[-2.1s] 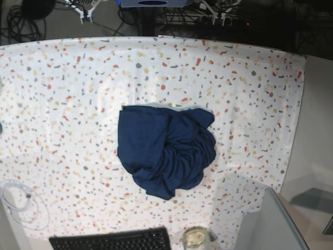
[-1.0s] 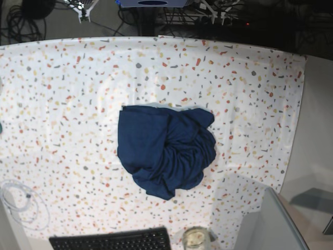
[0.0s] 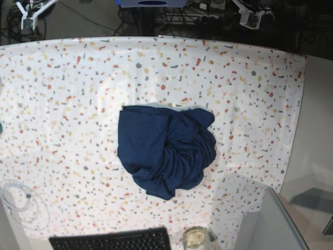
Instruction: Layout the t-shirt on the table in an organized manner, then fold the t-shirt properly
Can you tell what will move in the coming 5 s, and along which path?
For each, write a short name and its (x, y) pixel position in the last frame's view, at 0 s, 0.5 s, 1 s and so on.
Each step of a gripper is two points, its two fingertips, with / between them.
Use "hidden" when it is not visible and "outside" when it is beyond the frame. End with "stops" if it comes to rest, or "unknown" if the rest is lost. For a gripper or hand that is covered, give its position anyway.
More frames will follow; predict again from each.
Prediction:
navy blue t-shirt: (165, 147) (165, 147) (165, 147) (165, 147) (165, 147) (150, 146) (130, 145) (129, 146) (125, 147) (118, 146) (112, 143)
robot's left gripper: (226, 28)/(226, 28) (229, 77)/(229, 77) (266, 76)/(256, 79) (266, 77)/(256, 80) (265, 77)/(255, 80) (264, 78)/(254, 81) (263, 76)/(253, 79) (270, 76)/(247, 82) (272, 75)/(249, 81) (230, 99)/(227, 99) (233, 92)/(232, 92)
robot's right gripper: (39, 13)/(39, 13) (131, 108)/(107, 112) (171, 113)/(142, 126) (169, 119)/(150, 127) (158, 126)/(157, 126) (58, 169)/(57, 169) (12, 176)/outside (144, 98)/(118, 115) (113, 100)/(112, 100) (8, 100)/(7, 100) (17, 90)/(8, 90)

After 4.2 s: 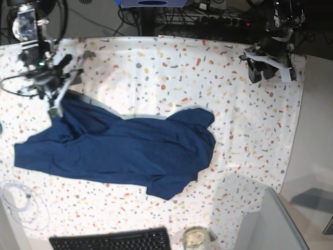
navy blue t-shirt: (122, 148) (116, 145) (109, 142) (103, 139) (116, 133) (129, 126) (136, 122) (136, 122) (136, 123) (135, 123) (139, 123)
robot's left gripper: (260, 79)/(249, 81) (230, 102)/(229, 103) (263, 84)/(263, 84) (215, 142)/(215, 142) (172, 156)/(172, 156) (187, 94)/(187, 94) (179, 145)/(179, 145) (121, 160)/(121, 160) (141, 148)/(141, 148) (162, 145)/(162, 145) (185, 134)/(185, 134)
robot's right gripper: (60, 99)/(59, 99) outside (34, 97)/(14, 100) (57, 117)/(50, 119) (24, 112)/(24, 112) (75, 157)/(75, 157) (80, 190)/(79, 190) (136, 104)/(136, 104) (149, 73)/(149, 74) (81, 115)/(80, 115) (58, 161)/(58, 161)

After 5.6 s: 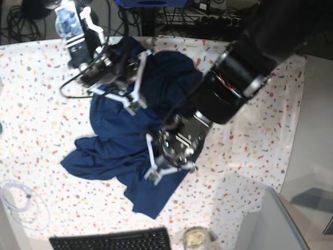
navy blue t-shirt: (144, 125) (150, 125) (139, 135) (139, 136) (139, 136) (137, 134) (133, 132) stops
robot's left gripper: (164, 160)/(164, 160) (201, 151)/(201, 151) (224, 143)/(224, 143) (234, 158)/(234, 158) (266, 107)/(266, 107) (266, 90)/(266, 90) (244, 89)/(244, 89) (232, 95)/(232, 95) (214, 101)/(184, 101) (241, 120)/(221, 129) (250, 141)/(233, 154)
robot's right gripper: (136, 79)/(136, 79) (120, 65)/(120, 65) (41, 131)/(41, 131) (26, 148)/(25, 148) (96, 90)/(76, 102) (86, 91)/(86, 91) (49, 78)/(48, 78) (64, 78)/(63, 78) (37, 90)/(37, 90) (37, 89)/(37, 89) (39, 86)/(38, 86)

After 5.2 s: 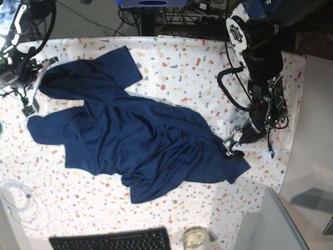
navy blue t-shirt: (132, 131) (132, 131) (134, 130) (139, 127) (141, 127) stops
robot's left gripper: (242, 145)/(226, 158) (238, 147)/(223, 160) (232, 141)/(232, 141) (255, 128)/(255, 128) (252, 114)/(252, 114) (275, 107)/(250, 117) (279, 114)/(258, 128) (262, 127)/(249, 138) (262, 117)/(262, 117) (260, 107)/(259, 107) (258, 106)/(258, 106)
robot's right gripper: (39, 88)/(38, 88) (39, 88)/(38, 88) (42, 89)/(41, 89) (42, 89)/(42, 90) (42, 91)/(42, 92) (43, 93)/(42, 93) (43, 94)/(42, 94) (42, 94)/(41, 94) (45, 86)/(45, 87) (74, 72)/(73, 72) (71, 113)/(54, 122)

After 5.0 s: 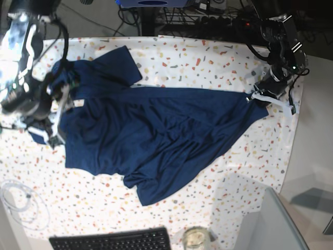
navy blue t-shirt: (143, 126) (143, 124) (146, 119) (146, 118) (146, 117) (146, 117) (146, 117) (146, 116) (142, 122) (122, 165) (110, 198)
robot's left gripper: (258, 106)/(258, 106) (271, 94)/(271, 94) (271, 91)/(271, 91) (271, 91)/(271, 91) (271, 89)/(271, 89) (271, 89)/(270, 89) (270, 89)/(270, 89) (271, 89)/(270, 89) (270, 101)/(270, 101) (233, 211)/(232, 211) outside
robot's right gripper: (71, 113)/(54, 122) (87, 128)/(72, 132) (87, 123)/(81, 124) (68, 104)/(68, 104) (55, 115)/(30, 115) (64, 115)/(45, 108) (83, 108)/(63, 105) (74, 100)/(72, 100) (45, 110)/(43, 111) (24, 209)/(23, 209) outside

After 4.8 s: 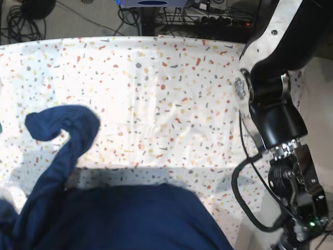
navy blue t-shirt: (104, 214) (119, 174) (133, 134) stops
robot's left gripper: outside (275, 218)/(274, 218) (258, 115)/(257, 116) (254, 102)/(253, 102) (253, 98)/(253, 98) (252, 96)/(251, 96) (252, 88)/(252, 89) (255, 90)/(254, 90) (258, 84)/(252, 87) (283, 107)/(258, 118) (227, 139)/(227, 139)
robot's right gripper: outside outside (63, 102)/(62, 102) (61, 100)/(59, 100) (52, 89)/(46, 90) (69, 110)/(53, 113) (42, 97)/(41, 97) (30, 108)/(30, 108) (33, 101)/(32, 101) (30, 122)/(30, 122) (45, 142)/(45, 142)

